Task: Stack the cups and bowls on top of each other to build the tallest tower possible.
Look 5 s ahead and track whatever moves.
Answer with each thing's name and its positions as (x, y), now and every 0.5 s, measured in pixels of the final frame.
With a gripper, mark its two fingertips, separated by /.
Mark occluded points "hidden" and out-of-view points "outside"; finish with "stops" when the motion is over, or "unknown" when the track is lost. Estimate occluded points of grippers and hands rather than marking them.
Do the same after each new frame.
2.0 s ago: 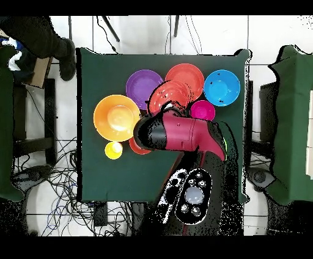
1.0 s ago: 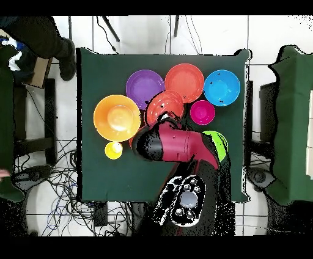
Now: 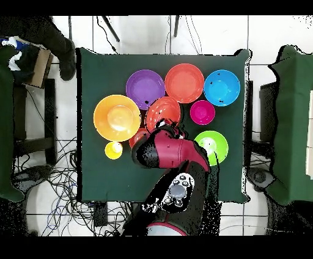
red bowl: (163, 116) (164, 118) (164, 119) (164, 117) (165, 113) (165, 112) (165, 111) (164, 117) (165, 130) (167, 140) (171, 148)
gripper: (179, 122)/(179, 122) (179, 125)/(179, 125) (179, 125)/(179, 125) (180, 122)/(180, 122) (181, 119)/(181, 119) (180, 119)/(180, 119) (180, 119)/(180, 119) (179, 124)/(179, 124) (182, 139)/(182, 139) (180, 147)/(180, 147) (174, 142)/(182, 149)

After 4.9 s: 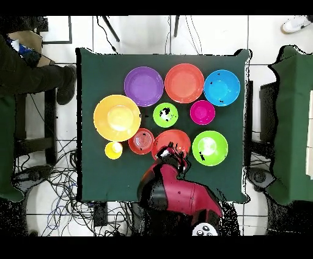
gripper: (175, 142)/(182, 149) (174, 140)/(181, 147) (173, 140)/(181, 147) (174, 145)/(182, 152) (185, 144)/(192, 152) (192, 138)/(199, 146) (185, 134)/(192, 142) (187, 139)/(195, 147) (191, 142)/(199, 149) (194, 147)/(201, 154) (196, 145)/(204, 151)

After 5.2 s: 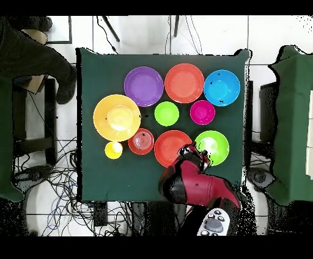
gripper: (199, 140)/(207, 146) (206, 132)/(214, 139) (205, 130)/(213, 136) (203, 128)/(211, 134) (206, 124)/(214, 130) (209, 118)/(218, 124) (209, 112)/(217, 119) (202, 109)/(209, 116) (196, 109)/(203, 116) (194, 108)/(201, 115) (194, 112)/(201, 119)

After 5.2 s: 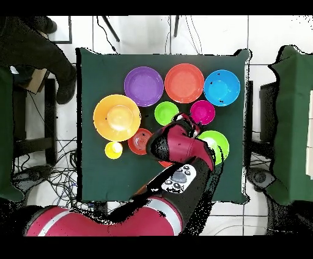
gripper: (193, 113)/(200, 120) (193, 115)/(200, 122) (194, 111)/(201, 118) (205, 111)/(212, 118) (208, 114)/(215, 121) (203, 115)/(210, 122) (197, 113)/(204, 119) (193, 112)/(200, 118) (191, 114)/(198, 121) (188, 118)/(195, 124) (187, 125)/(194, 131)

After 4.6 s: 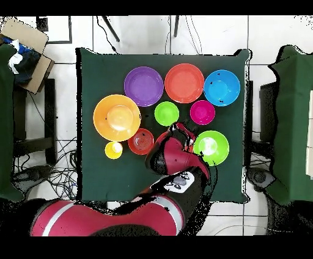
lime green bowl: (211, 148) (211, 148) (216, 151) stops
gripper: (188, 118)/(195, 125) (187, 126)/(194, 131) (192, 130)/(199, 136) (198, 132)/(205, 139) (203, 139)/(209, 147) (202, 136)/(208, 145) (200, 136)/(207, 144) (201, 133)/(207, 141) (199, 132)/(206, 140) (198, 134)/(205, 142) (197, 135)/(204, 142)

